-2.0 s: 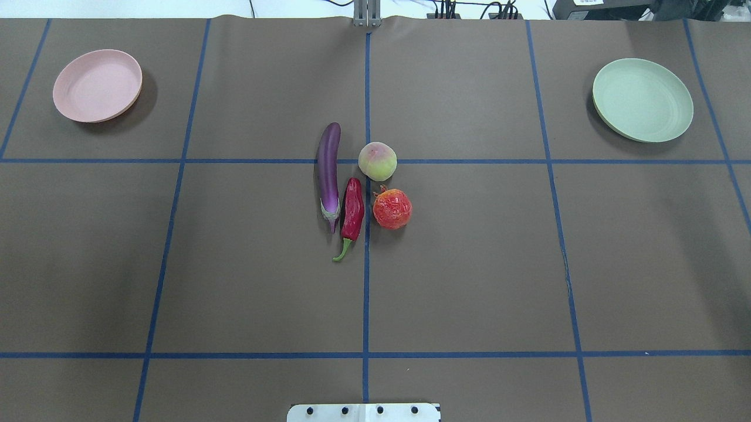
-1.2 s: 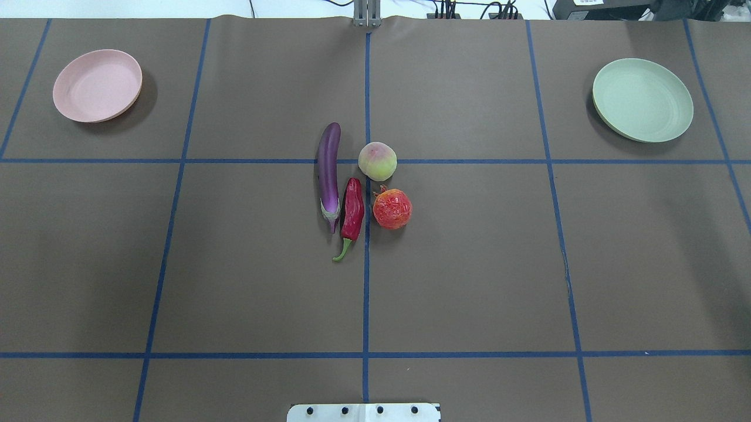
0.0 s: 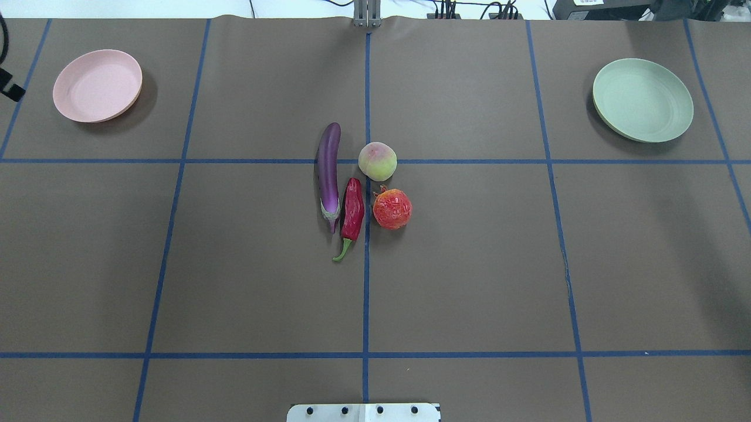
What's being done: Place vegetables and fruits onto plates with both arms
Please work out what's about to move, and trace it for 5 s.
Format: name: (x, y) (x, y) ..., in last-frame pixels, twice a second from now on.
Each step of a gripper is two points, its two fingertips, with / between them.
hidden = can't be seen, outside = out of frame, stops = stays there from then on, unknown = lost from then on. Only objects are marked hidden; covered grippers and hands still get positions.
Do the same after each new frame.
purple eggplant: (329, 173) (329, 173) (329, 173) (329, 173) (329, 173) (329, 173) (329, 173) (318, 158) (272, 114) (199, 77) (133, 51)
robot's left gripper: outside/(20, 96) (110, 104)/(156, 113) (235, 132)/(282, 133) (287, 143)/(328, 140) (299, 150)/(338, 148) (306, 160)/(339, 159) (316, 171)/(342, 171) (314, 160)/(331, 160) (268, 115)/(285, 113) (193, 75)/(211, 75) (126, 50)/(144, 52)
robot's right gripper: outside outside outside outside (728, 91)/outside (680, 85)/(726, 95) (645, 91)/(691, 103) (615, 99)/(662, 108) (553, 115)/(600, 119) (473, 129)/(522, 131) (405, 148)/(452, 146)

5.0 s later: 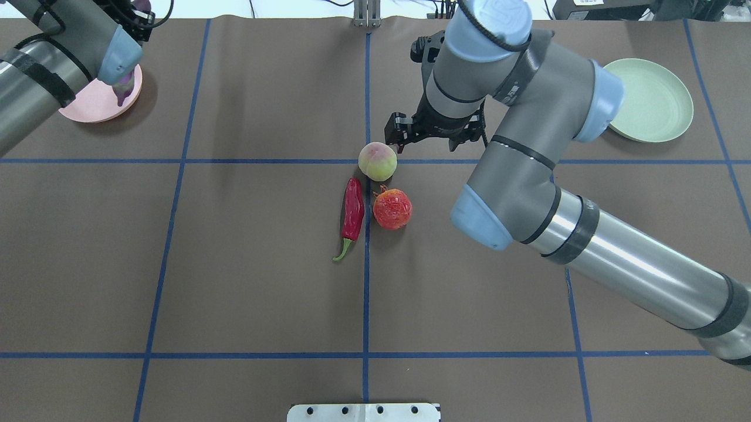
purple eggplant: (129, 49) (94, 54) (83, 66) (80, 71) (79, 72) (79, 73) hidden (79, 73) stops
red pomegranate: (392, 209) (392, 209) (392, 209) (391, 209) (390, 209) (388, 209) (399, 183) (458, 133) (544, 93) (619, 75) (651, 73)
robot's left gripper: (122, 49)/(140, 52) (79, 52)/(98, 57) (67, 60)/(85, 66) (63, 61)/(83, 67) (52, 54)/(96, 69) (56, 50)/(102, 66) (96, 50)/(140, 62) (171, 76)/(216, 79) (246, 123)/(292, 121) (310, 172)/(356, 170) (329, 198)/(372, 197)
robot's right gripper: (402, 149)/(449, 147) (374, 168)/(419, 165) (375, 181)/(418, 176) (374, 192)/(416, 187) (369, 206)/(411, 200) (369, 210)/(408, 206) (379, 183)/(417, 182) (426, 133)/(468, 133) (520, 97)/(561, 90) (598, 81)/(638, 68) (631, 80)/(666, 66)

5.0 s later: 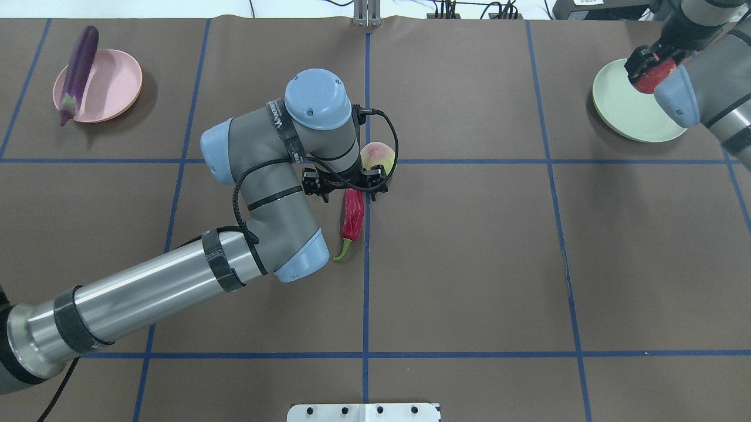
red chili pepper: (352, 215) (352, 215) (353, 213) (337, 186) (299, 146) (257, 103) hidden (122, 41) hidden hidden hidden
red pomegranate: (652, 73) (676, 82) (679, 94) (668, 106) (659, 114) (653, 118) (656, 121) hidden (656, 121) stops
robot's left gripper: (329, 199)/(372, 198) (338, 213)/(374, 213) (350, 215)/(364, 215) (335, 190)/(349, 188) (300, 152)/(316, 152) (230, 89)/(247, 91) (156, 49)/(172, 54) (117, 51)/(132, 55) (92, 60)/(108, 65) (90, 64)/(119, 75) (82, 55)/(126, 73)
robot's right gripper: (633, 80)/(668, 67) (656, 90)/(690, 76) (660, 101)/(693, 87) (649, 112)/(681, 99) (638, 121)/(674, 105) (618, 107)/(655, 94) (574, 104)/(613, 97) (513, 120)/(555, 118) (456, 142)/(499, 142) (426, 164)/(470, 163) (389, 177)/(433, 174)

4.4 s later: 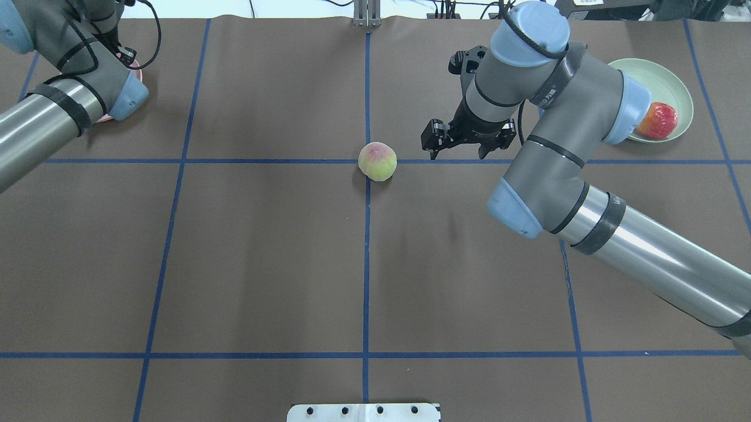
green-pink peach: (377, 161) (377, 161) (377, 161) (377, 161) (377, 161) (379, 161) (376, 144) (399, 111) (473, 73) (556, 54) (609, 60)
robot's left gripper: (92, 65)/(113, 73) (83, 56)/(126, 75) (80, 50)/(124, 69) (80, 48)/(124, 66) (79, 48)/(123, 67) (78, 49)/(123, 67) (88, 44)/(133, 62) (83, 63)/(127, 78) (51, 83)/(97, 96) (29, 84)/(77, 98) (26, 85)/(74, 99)
robot's right gripper: (433, 157)/(477, 156) (402, 176)/(446, 173) (366, 173)/(409, 170) (360, 165)/(401, 161) (359, 162)/(399, 157) (361, 162)/(399, 157) (354, 148)/(389, 144) (377, 109)/(414, 108) (450, 73)/(487, 67) (544, 49)/(580, 39) (601, 53)/(636, 43)

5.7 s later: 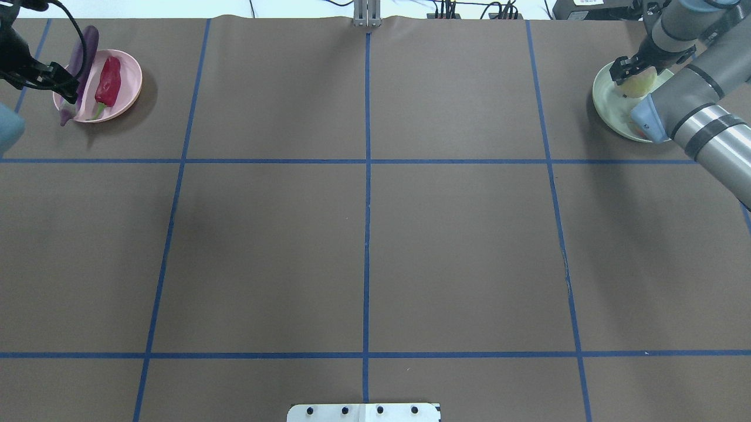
robot's left gripper: (26, 87)/(74, 101) (24, 89)/(72, 103) outside/(44, 98) outside outside outside outside outside outside stops
robot's right gripper: (618, 81)/(653, 72) (628, 73)/(668, 62) (686, 84)/(727, 74) outside outside outside outside outside outside outside outside

